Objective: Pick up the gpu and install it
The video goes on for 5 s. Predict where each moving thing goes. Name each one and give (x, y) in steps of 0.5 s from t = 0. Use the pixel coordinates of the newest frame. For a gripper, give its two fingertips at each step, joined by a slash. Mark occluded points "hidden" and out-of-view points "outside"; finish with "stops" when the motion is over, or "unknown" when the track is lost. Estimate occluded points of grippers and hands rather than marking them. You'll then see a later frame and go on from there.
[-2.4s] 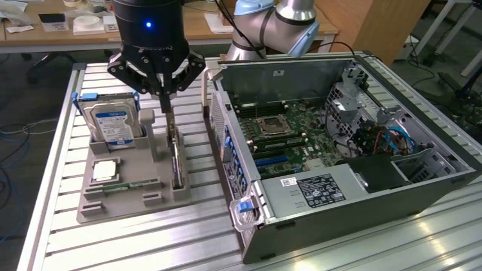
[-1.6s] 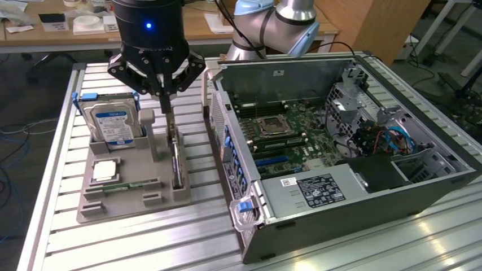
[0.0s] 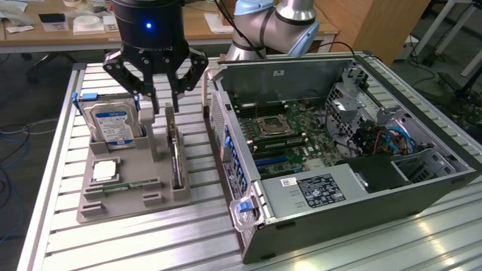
gripper: (173, 109)/(160, 110) (177, 109)/(156, 110) (177, 109)/(156, 110) (177, 111)/(157, 112) (177, 113)/(157, 115) (178, 116)/(158, 117) (178, 118)/(158, 120) (178, 121)/(159, 122) stops

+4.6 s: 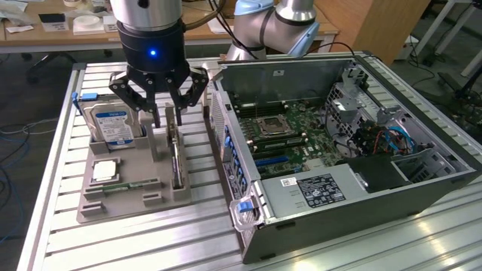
gripper: (178, 122)/(159, 124) (179, 123)/(159, 125) (179, 127)/(160, 128) (179, 127)/(160, 129) (179, 129)/(160, 130) (179, 129)/(160, 131) (179, 130)/(161, 131) (179, 132)/(161, 134) (180, 136)/(162, 137) stops

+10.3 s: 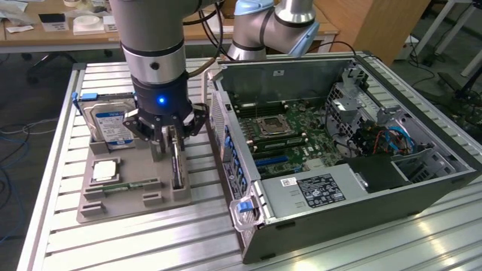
gripper: (182, 147)/(165, 149) (182, 147)/(165, 149) (182, 149)/(165, 151) (183, 150)/(166, 152) (184, 151)/(167, 153) (184, 153)/(167, 155) (184, 153)/(167, 155) (183, 153)/(167, 154) (183, 154)/(167, 156) stops

